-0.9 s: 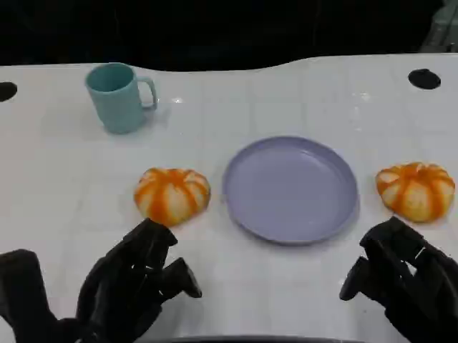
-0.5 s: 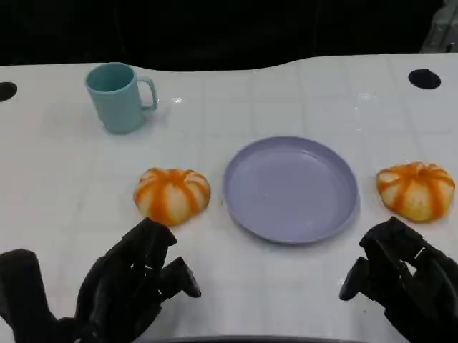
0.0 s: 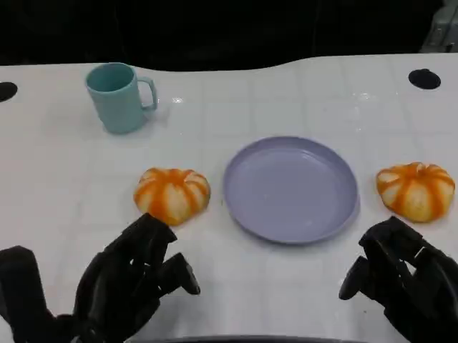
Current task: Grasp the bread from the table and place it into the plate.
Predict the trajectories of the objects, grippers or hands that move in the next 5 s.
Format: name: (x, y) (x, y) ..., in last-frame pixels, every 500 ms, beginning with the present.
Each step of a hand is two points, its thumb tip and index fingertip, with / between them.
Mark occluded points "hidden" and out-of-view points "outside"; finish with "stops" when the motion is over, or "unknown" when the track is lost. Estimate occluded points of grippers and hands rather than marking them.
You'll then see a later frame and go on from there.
orange-striped bread bun: (172, 197) (172, 197) (172, 197) (172, 197) (172, 197) (172, 197) (174, 197) (177, 178) (181, 154) (192, 138) (234, 150)
left robot hand: (196, 291)/(174, 238) (201, 249)/(205, 199) (191, 240)/(206, 175) (181, 231)/(207, 151) (176, 225)/(199, 158) (171, 219)/(190, 165) (171, 219)/(192, 170) (174, 201)/(193, 155) (177, 178)/(193, 135) (188, 162)/(203, 122) (228, 174)/(245, 134)
right robot hand: (343, 296)/(361, 243) (338, 287)/(357, 234) (338, 287)/(357, 234) (338, 287)/(357, 234) (339, 288)/(359, 236) (341, 290)/(360, 238) (342, 293)/(361, 240) (343, 294)/(362, 241) (345, 294)/(363, 242) (345, 296)/(364, 243) (344, 299)/(363, 246)

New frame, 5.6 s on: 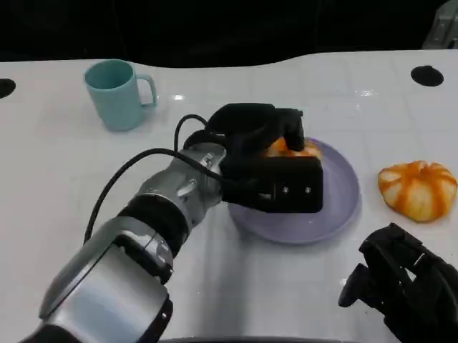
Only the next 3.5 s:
orange-striped bread bun: (284, 165) hidden hidden hidden (285, 206) stops
left robot hand: (276, 188)/(297, 148) (281, 195)/(300, 151) (284, 195)/(300, 149) (274, 165)/(285, 123) (265, 135)/(270, 97) (241, 187)/(219, 133) (210, 264)/(180, 212) (203, 292)/(175, 239)

